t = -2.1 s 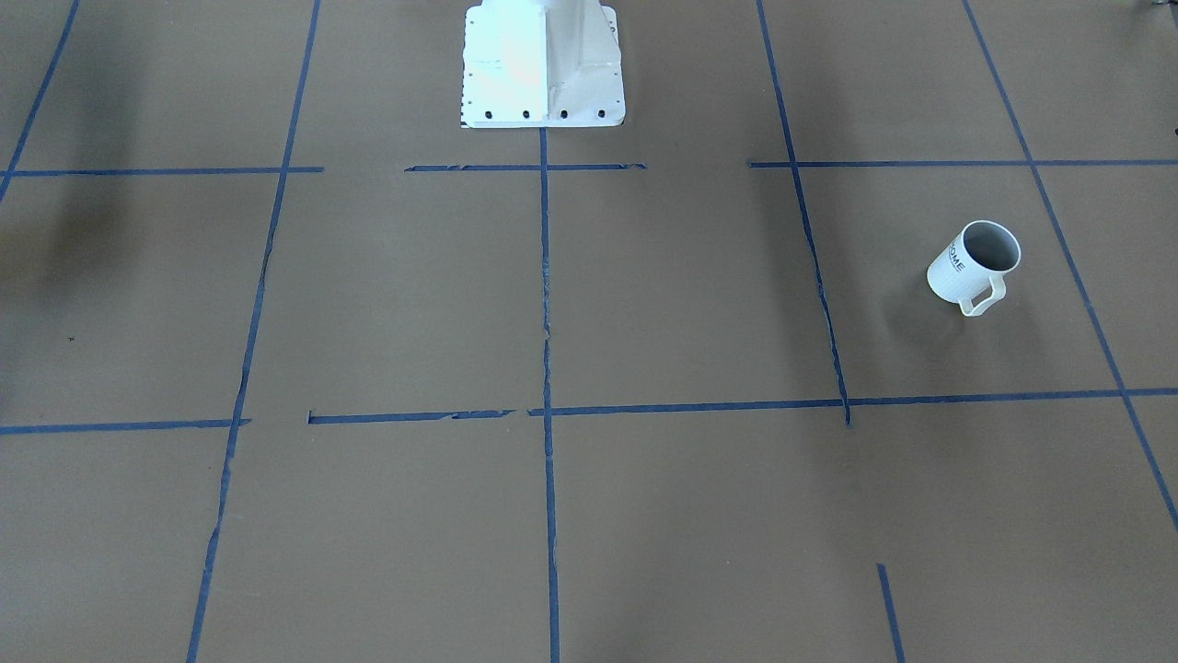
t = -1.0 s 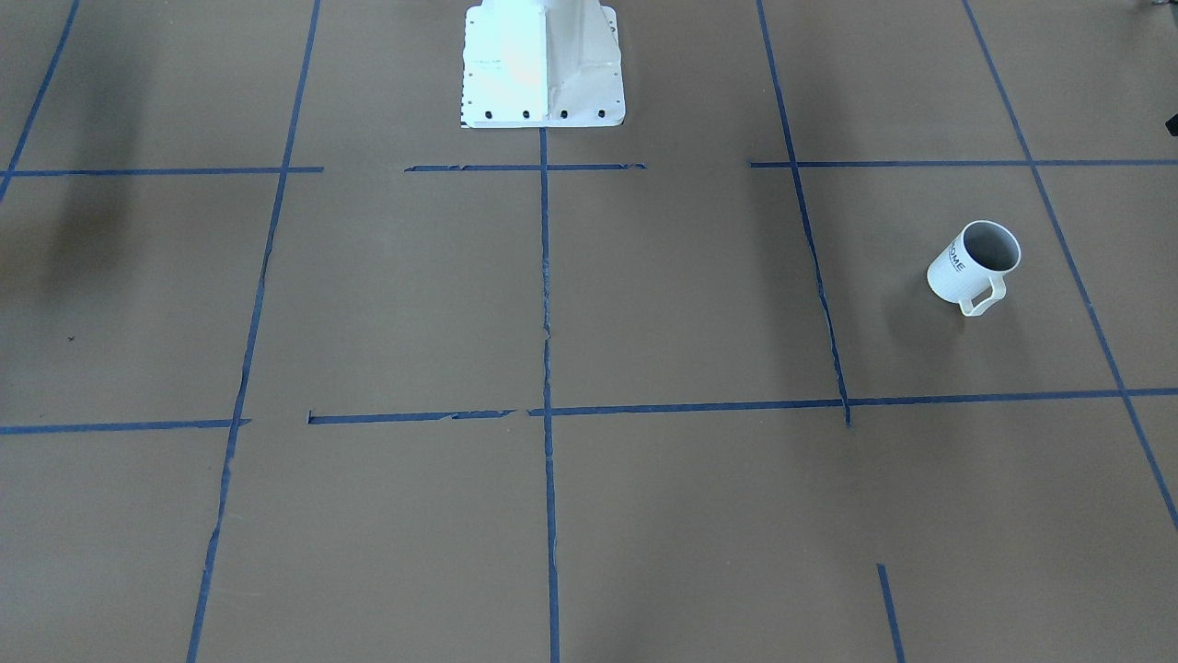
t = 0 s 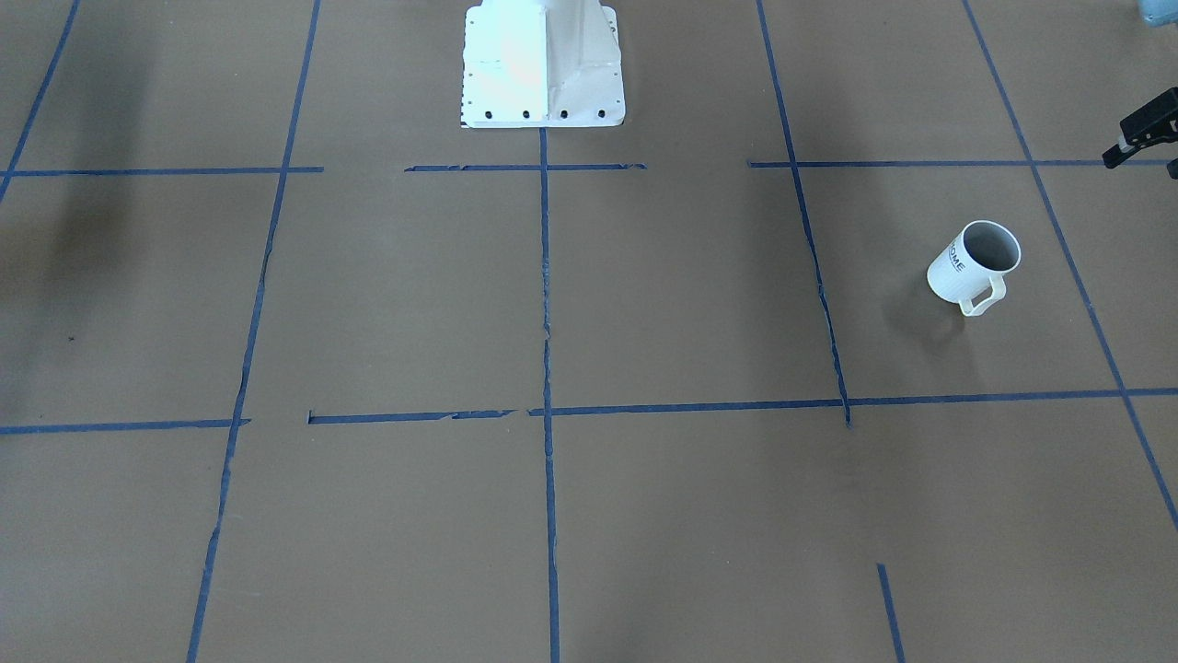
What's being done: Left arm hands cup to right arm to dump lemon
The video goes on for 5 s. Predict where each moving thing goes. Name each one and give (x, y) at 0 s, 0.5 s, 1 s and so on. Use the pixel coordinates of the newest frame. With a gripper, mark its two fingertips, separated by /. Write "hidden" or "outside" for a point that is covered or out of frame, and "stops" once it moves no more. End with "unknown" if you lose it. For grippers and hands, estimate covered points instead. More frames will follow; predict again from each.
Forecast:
white mug: (974, 265) (974, 265) (974, 265) (974, 265) (920, 273) (829, 286) (738, 299) (667, 302) (621, 295) (578, 284) (549, 259)
robot's left gripper: (1170, 171)/(1111, 161) (1105, 237)/(1045, 233) (1051, 262)/(991, 261) (1047, 255)/(991, 254) (1009, 260)/(989, 260) (903, 293)/(900, 293) (760, 292)/(757, 292) (697, 298)/(694, 299) (666, 300)/(663, 301) (606, 266)/(603, 267) (574, 241)/(571, 242)
robot's right gripper: outside outside outside outside (18, 146)/outside (134, 182)/(63, 197) (307, 195)/(239, 206) (450, 176)/(385, 189) (489, 158)/(426, 173) (506, 144)/(435, 167) (508, 151)/(439, 170)

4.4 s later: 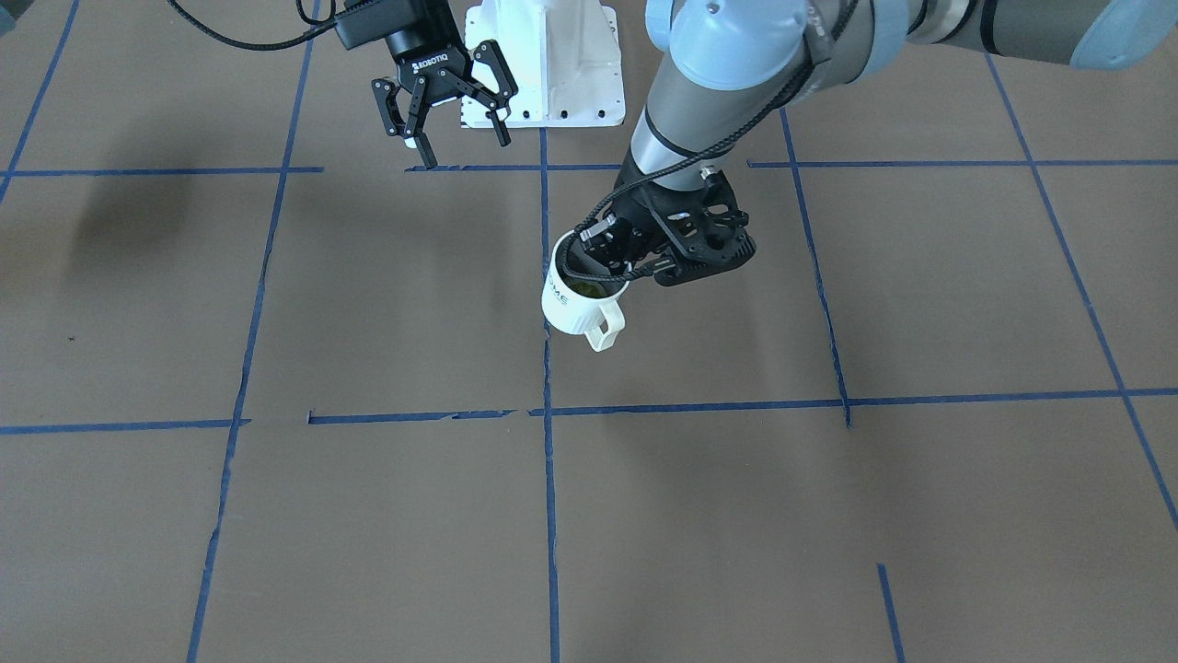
white mug: (583, 289) (554, 264) (525, 239) (495, 213) (482, 191) (473, 172) (470, 163) (469, 159) (469, 157) (390, 159) (285, 163)
yellow lemon: hidden hidden hidden (490, 214) (482, 196) (474, 177) (472, 168) (472, 164) (473, 163) hidden hidden
robot's left gripper: (616, 272)/(613, 273) (580, 246)/(576, 247) (551, 220)/(547, 221) (531, 203)/(527, 203) (518, 193)/(515, 193) (509, 165)/(506, 165) (507, 157)/(503, 157) (511, 149)/(490, 148) (545, 141)/(468, 137) (584, 167)/(506, 167) (605, 167)/(529, 168)
robot's right gripper: (505, 146)/(436, 167) (508, 148)/(439, 168) (505, 163)/(434, 179) (502, 175)/(430, 187) (504, 172)/(433, 185) (505, 171)/(435, 184) (504, 171)/(439, 183) (505, 165)/(443, 175) (503, 166)/(442, 176) (431, 163)/(364, 173) (312, 160)/(248, 170)

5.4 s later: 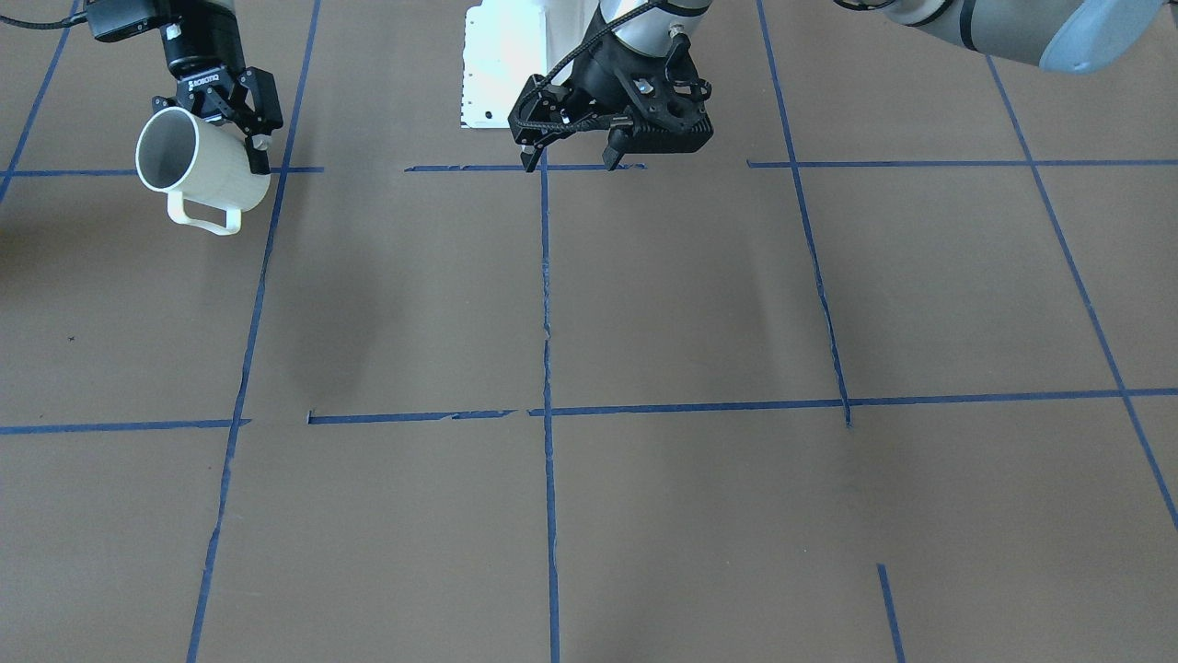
white mug: (201, 166) hidden hidden hidden hidden hidden hidden hidden hidden (29, 266) (166, 282)
robot's left gripper: (603, 166)/(529, 167) (601, 165)/(527, 165) (598, 165)/(523, 165) (597, 160)/(522, 159) (600, 151)/(524, 147) (603, 138)/(525, 130) stops
robot's right gripper: (236, 188)/(187, 204) (90, 220)/(64, 241) outside outside outside outside outside outside outside (40, 264)/(51, 292) (202, 291)/(168, 313)

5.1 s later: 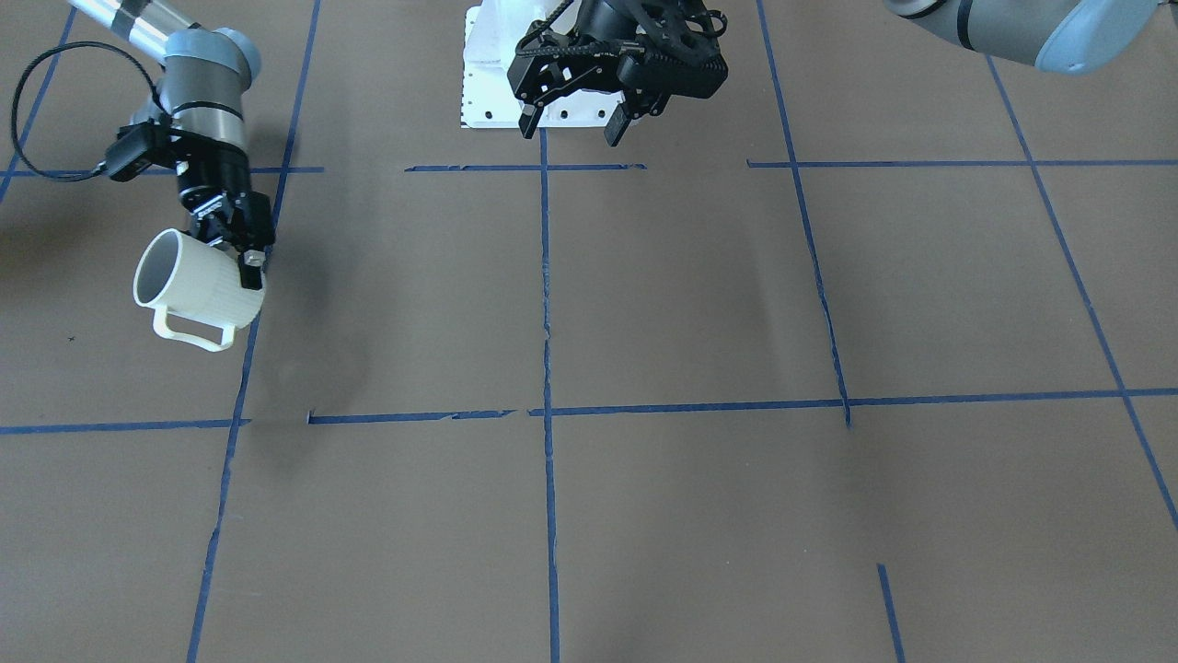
white mug: (199, 285) (313, 251) (383, 233) (421, 228) (448, 222) (450, 212) (450, 207) (448, 204) (446, 201) (462, 206) (534, 218)
robot's left gripper: (606, 143)/(528, 135) (597, 163)/(519, 157) (552, 174)/(470, 169) (512, 174)/(432, 170) (509, 180)/(433, 178) (509, 189)/(441, 189) (502, 199)/(453, 200) (485, 203)/(475, 203) (482, 200)/(477, 200) (497, 201)/(492, 201) (621, 234)/(617, 234)
robot's right gripper: (243, 292)/(201, 313) (373, 269)/(315, 284) (444, 247)/(380, 258) (479, 248)/(415, 253) (480, 245)/(416, 249) (482, 230)/(418, 233) (485, 225)/(421, 229) (485, 225)/(420, 227) (479, 232)/(410, 231) (480, 233)/(412, 234) (468, 256)/(394, 264)

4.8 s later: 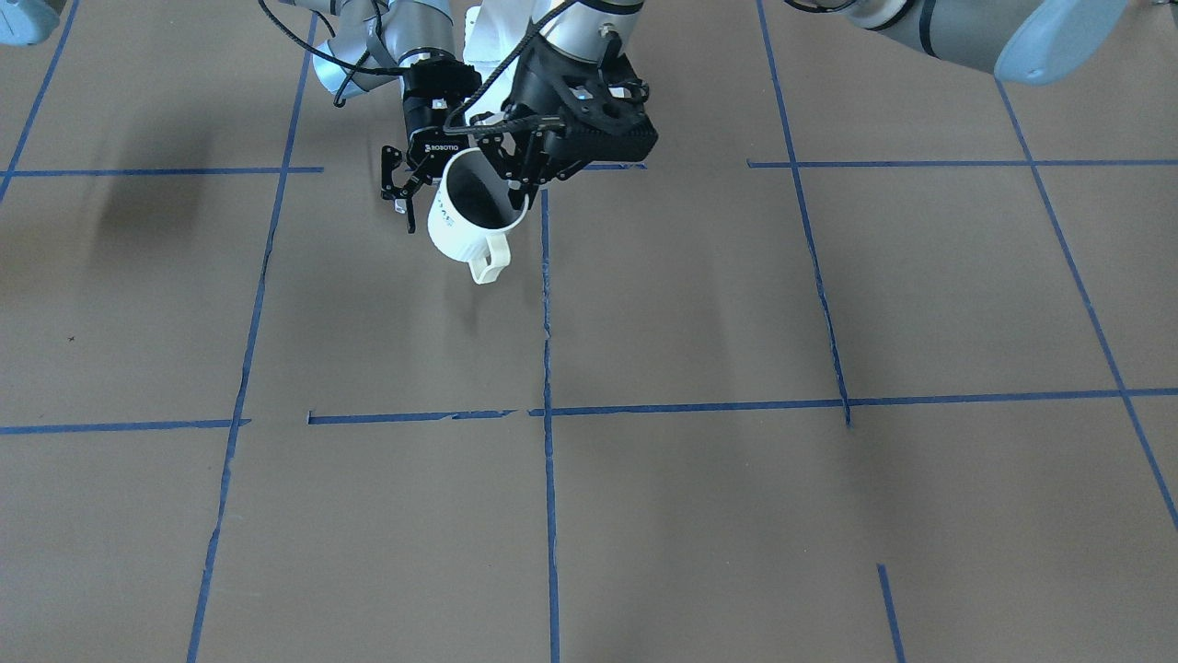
white mug: (477, 210) (649, 234) (821, 258) (969, 280) (985, 289) (993, 295) stops
robot's left gripper: (566, 218)/(562, 218) (765, 272)/(761, 271) (955, 285)/(951, 284) (1014, 279)/(1011, 279) (1033, 291)/(1030, 291) (1044, 287)/(1028, 286) (1069, 265)/(1013, 259) (1169, 233)/(1098, 221) outside/(1143, 174) outside/(1160, 154) outside
robot's right gripper: (482, 238)/(410, 245) (393, 286)/(313, 302) (201, 309)/(110, 332) outside outside outside outside outside outside outside outside

